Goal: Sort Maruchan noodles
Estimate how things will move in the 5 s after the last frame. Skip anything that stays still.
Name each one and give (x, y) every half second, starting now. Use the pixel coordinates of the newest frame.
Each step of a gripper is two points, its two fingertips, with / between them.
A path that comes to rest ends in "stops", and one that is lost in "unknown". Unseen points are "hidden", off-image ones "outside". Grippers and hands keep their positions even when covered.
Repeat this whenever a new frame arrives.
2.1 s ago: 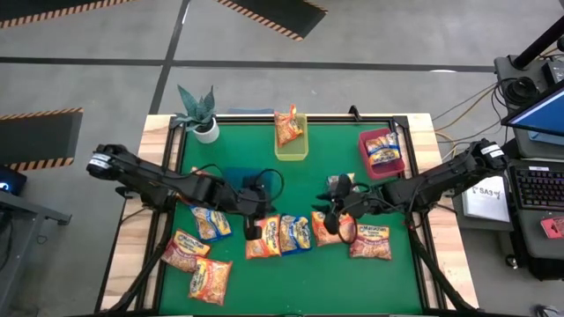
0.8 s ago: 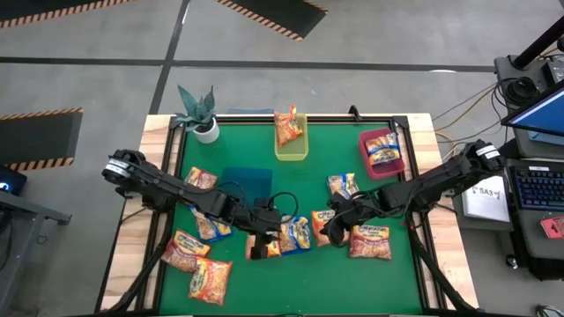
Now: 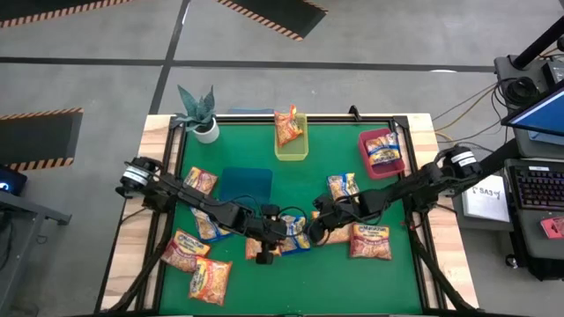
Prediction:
blue ramen packet: (295, 234) (292, 236) (295, 228) (299, 223) (301, 222) (301, 222) (301, 223) (300, 223) (304, 217) (356, 172) (381, 149)
robot's left gripper: (283, 237)/(283, 244) (282, 237)/(281, 244) (283, 234)/(281, 241) (282, 210)/(281, 218) (285, 221)/(284, 226) (286, 230)/(285, 232) (288, 226)/(288, 228) (290, 226)/(290, 228) (289, 215)/(288, 217) (278, 197)/(278, 199) (259, 179)/(259, 182)
robot's right gripper: (303, 232)/(311, 227) (293, 235)/(300, 229) (294, 227)/(295, 226) (304, 203)/(304, 203) (318, 206)/(321, 203) (305, 220)/(315, 211) (294, 224)/(303, 214) (294, 221)/(297, 217) (303, 211)/(303, 211) (354, 162)/(354, 162) (377, 138)/(377, 138)

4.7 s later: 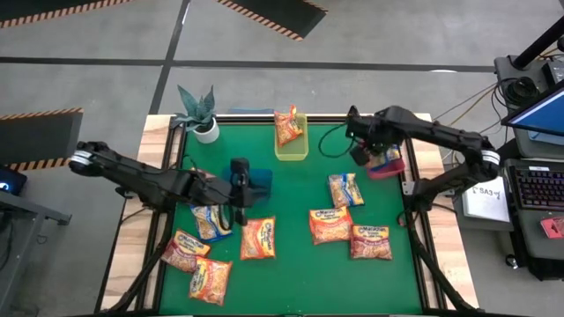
blue ramen packet: (377, 154) (384, 146) stops
robot's left gripper: (269, 188)/(269, 191) (256, 177)/(257, 180) (258, 178)/(258, 181) (258, 178)/(258, 181) (258, 178)/(259, 180) (259, 177)/(259, 180) (259, 178)/(260, 181) (267, 187)/(268, 190) (267, 212)/(267, 215) (255, 232)/(255, 236) (211, 250)/(215, 260)
robot's right gripper: (376, 146)/(376, 146) (376, 137)/(376, 137) (366, 145)/(366, 145) (366, 149)/(366, 149) (364, 147)/(368, 143) (359, 134)/(364, 131) (331, 158)/(334, 156) (328, 185)/(329, 184) (320, 185)/(321, 183) (321, 176)/(321, 174) (321, 177)/(321, 174)

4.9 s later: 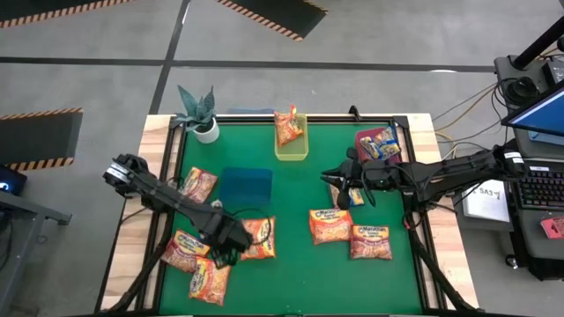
orange ramen packet: (211, 281) (211, 281) (211, 281) (212, 280) (220, 277) (223, 276) stops
robot's left gripper: (214, 240)/(217, 250) (221, 269)/(225, 279) (214, 280)/(218, 290) (216, 279)/(219, 287) (236, 275)/(236, 276) (236, 272)/(236, 272) (218, 291)/(219, 293) (207, 279)/(211, 280) (206, 276)/(210, 278) (209, 276)/(220, 279) (208, 271)/(221, 275)
robot's right gripper: (321, 177)/(321, 174) (320, 174)/(320, 171) (319, 163)/(320, 160) (319, 162)/(320, 159) (319, 163)/(320, 160) (320, 168)/(321, 165) (322, 179)/(322, 176) stops

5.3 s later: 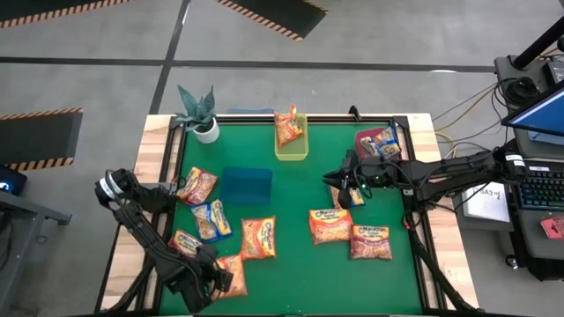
orange ramen packet: (228, 276) (230, 258) (237, 237) (261, 210) (276, 196) (292, 181) (293, 155) (293, 128) (291, 128) (291, 136) (291, 139)
robot's left gripper: (214, 273)/(225, 277) (220, 273)/(221, 275) (229, 237)/(231, 239) (251, 205)/(251, 207) (279, 192)/(279, 194) (283, 179)/(283, 180) (283, 132)/(283, 133) (288, 129)/(288, 130) (281, 127)/(284, 128) (278, 127)/(285, 132) (273, 129)/(281, 138)
robot's right gripper: (322, 180)/(323, 177) (324, 182)/(324, 179) (322, 181)/(322, 179) (320, 193)/(320, 185) stops

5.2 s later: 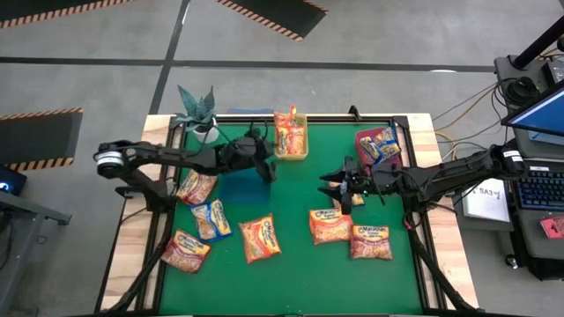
robot's left gripper: (280, 145)/(285, 156) (273, 146)/(276, 156) (274, 119)/(277, 126) (275, 117)/(277, 123) (274, 120)/(276, 126) (274, 120)/(276, 126) (276, 124)/(279, 130) (277, 131)/(280, 137) (282, 103)/(284, 108) (282, 113)/(282, 115) (279, 113)/(280, 114)
robot's right gripper: (318, 187)/(320, 178) (318, 162)/(323, 154) (316, 135)/(321, 127) (296, 137)/(299, 128) (296, 129)/(298, 121) (293, 136)/(295, 129) (295, 130)/(295, 130) (293, 125)/(293, 125) (291, 145)/(291, 145) (290, 140)/(290, 140) (294, 132)/(294, 132)

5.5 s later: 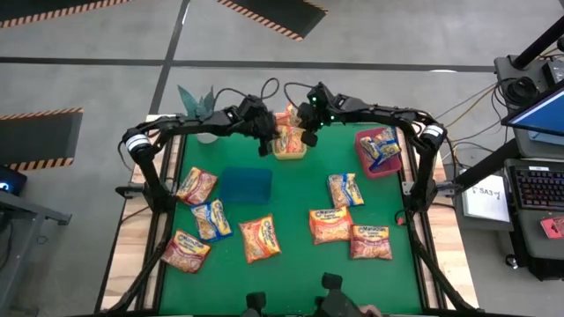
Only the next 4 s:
blue ramen packet: (345, 190) (345, 190) (341, 189) (326, 183) (306, 176) stops
robot's left gripper: (280, 135)/(280, 137) (282, 144)/(282, 146) (277, 163)/(277, 165) (274, 174)/(274, 176) (276, 181)/(276, 183) (264, 199)/(264, 201) (243, 226)/(242, 228) (205, 235)/(207, 237) (194, 254)/(204, 262)
robot's right gripper: (299, 125)/(299, 125) (305, 148)/(305, 148) (330, 198)/(330, 198) (338, 195)/(338, 195) (316, 187)/(316, 187) (314, 185)/(314, 185) (308, 192)/(308, 192) (302, 197)/(302, 197) (297, 195)/(297, 195)

